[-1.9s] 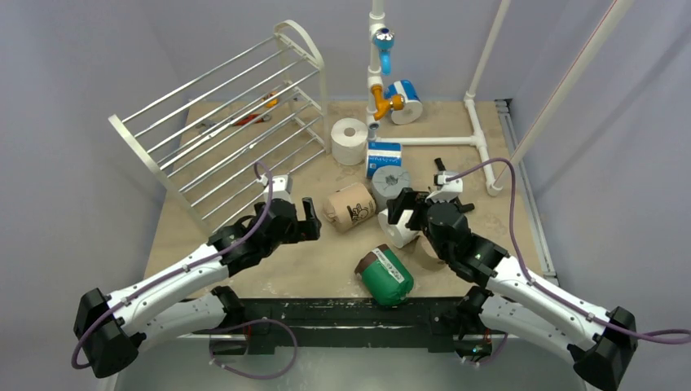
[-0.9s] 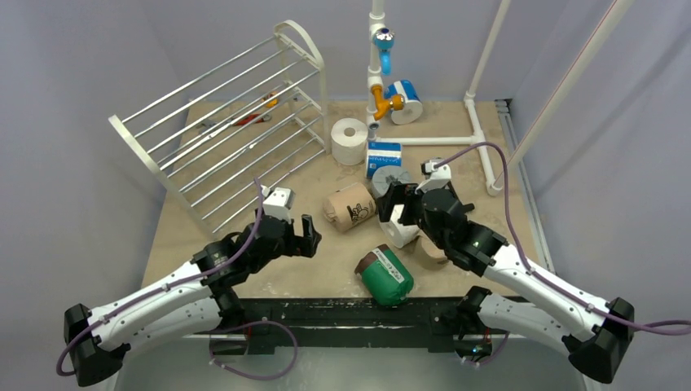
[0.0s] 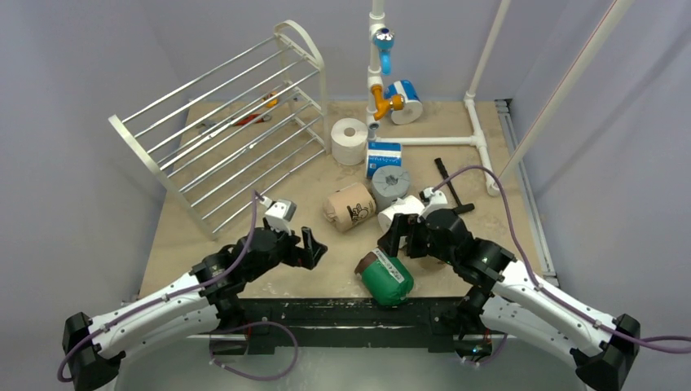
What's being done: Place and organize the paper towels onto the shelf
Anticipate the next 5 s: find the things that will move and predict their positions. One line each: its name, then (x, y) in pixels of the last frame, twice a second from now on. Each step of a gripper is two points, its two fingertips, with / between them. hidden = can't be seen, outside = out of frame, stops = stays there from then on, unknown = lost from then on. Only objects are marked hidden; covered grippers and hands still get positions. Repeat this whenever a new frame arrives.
green wrapped paper roll: (384, 274) (384, 274) (384, 274) (384, 274) (384, 274) (378, 271) (371, 267) (369, 267) stops
robot's left gripper: (300, 238)/(325, 247) (338, 253)/(356, 270) (347, 245)/(365, 261) (344, 249)/(363, 261) (347, 252)/(365, 264) (353, 265)/(370, 281) (329, 257)/(346, 270) (324, 260)/(342, 272) (327, 262)/(346, 274) (338, 267)/(356, 281) (341, 267)/(358, 282)
robot's right gripper: (378, 240)/(406, 238) (385, 242)/(409, 244) (393, 256)/(414, 265) (397, 273)/(416, 284) (388, 271)/(407, 284) (380, 259)/(398, 273) (371, 253)/(391, 264) (376, 268)/(396, 275) (371, 267)/(388, 276) (367, 258)/(383, 268) (368, 258)/(386, 267)

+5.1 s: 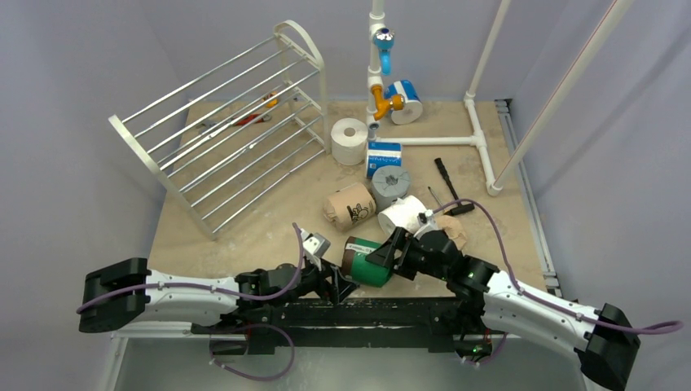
robot's left gripper: (341, 267)/(358, 282) (342, 270)/(359, 285) (333, 261)/(348, 276) (311, 254)/(331, 266) (304, 257)/(325, 268) (302, 260)/(323, 270) (303, 260)/(324, 270) (309, 263)/(329, 273) (314, 264)/(334, 275) stops
robot's right gripper: (367, 257)/(383, 266) (367, 255)/(376, 259) (372, 252)/(378, 253) (360, 252)/(369, 249) (350, 263)/(359, 258) (337, 271)/(364, 255) (360, 240)/(386, 232) (366, 238)/(386, 234) (364, 248)/(380, 244) stops

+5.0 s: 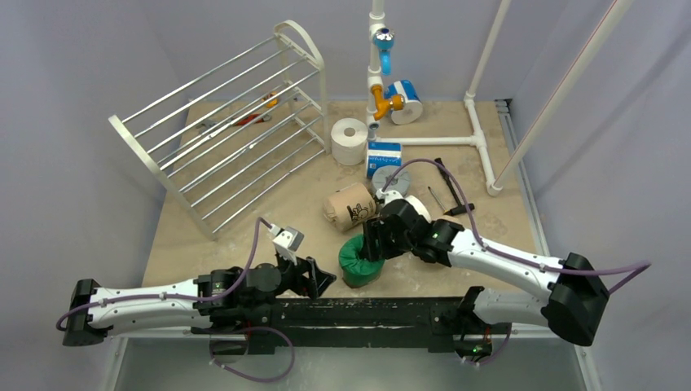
green wrapped paper roll: (361, 260) (361, 260) (361, 260) (359, 256) (353, 226) (342, 184) (320, 155) (317, 155) (312, 153) (307, 150) (304, 146)
robot's left gripper: (314, 263)/(334, 275) (314, 263)/(334, 275) (312, 264)/(333, 275) (309, 264)/(330, 275) (304, 265)/(325, 275) (303, 271)/(325, 283) (310, 268)/(331, 280) (296, 267)/(319, 275) (290, 270)/(314, 276) stops
robot's right gripper: (363, 252)/(382, 247) (367, 252)/(385, 246) (367, 253)/(381, 249) (372, 252)/(381, 249) (362, 215)/(371, 213) (353, 172)/(361, 172) (332, 145)/(340, 146) (329, 146)/(336, 147) (326, 147)/(333, 149) (322, 143)/(328, 146) (316, 142)/(322, 146)

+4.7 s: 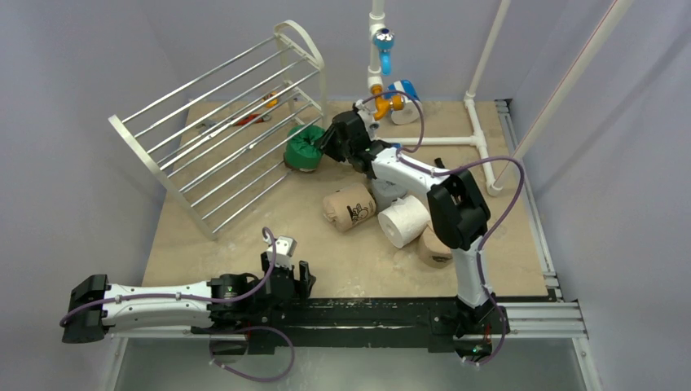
robot's left gripper: (290, 270)/(313, 276) (290, 270)/(313, 277) (289, 270)/(312, 277) (288, 270)/(311, 276) (288, 270)/(311, 277) (288, 270)/(311, 277) (288, 270)/(311, 276) (289, 270)/(312, 276) (295, 266)/(319, 272) (297, 260)/(322, 266) (305, 256)/(330, 262)
robot's right gripper: (318, 144)/(324, 148) (315, 139)/(321, 143) (315, 137)/(321, 142) (311, 133)/(320, 140) (309, 132)/(320, 140) (307, 131)/(322, 142) (308, 133)/(326, 146) (318, 154)/(338, 163) (327, 148)/(348, 149) (366, 185)/(391, 181) (403, 192)/(430, 196)

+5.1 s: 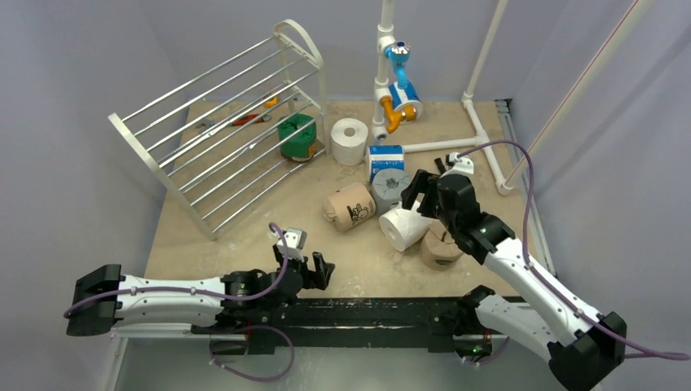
plain brown wrapped paper roll: (444, 244) (444, 244) (444, 244) (444, 244) (444, 244) (444, 244) (444, 244) (443, 244) (441, 242) (436, 233) (420, 226)
robot's left gripper: (307, 256)/(332, 263) (301, 262)/(327, 268) (298, 264)/(325, 270) (300, 264)/(325, 268) (298, 266)/(323, 269) (297, 267)/(321, 269) (296, 267)/(321, 268) (296, 266)/(320, 267) (295, 267)/(319, 267) (294, 267)/(318, 267) (290, 267)/(314, 267)
robot's right gripper: (404, 192)/(431, 198) (415, 187)/(440, 197) (437, 194)/(461, 205) (414, 221)/(438, 227) (422, 225)/(449, 233) (419, 228)/(444, 236) (420, 229)/(441, 236) (420, 235)/(441, 243) (424, 242)/(435, 245) (430, 239)/(439, 241) (406, 223)/(415, 223)

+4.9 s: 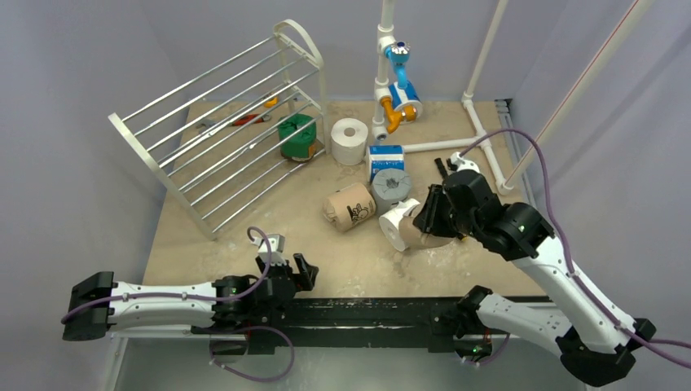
plain brown wrapped paper roll: (428, 225) (367, 238) (350, 247) stops
robot's right gripper: (416, 221)/(425, 222) (347, 242)/(356, 239) (336, 253)/(344, 250) (331, 257)/(347, 249) (322, 255)/(352, 240) (342, 233)/(375, 225) (351, 230)/(376, 229) (350, 236)/(373, 234) (354, 244)/(373, 241) (355, 242)/(372, 241) (356, 243)/(366, 242)

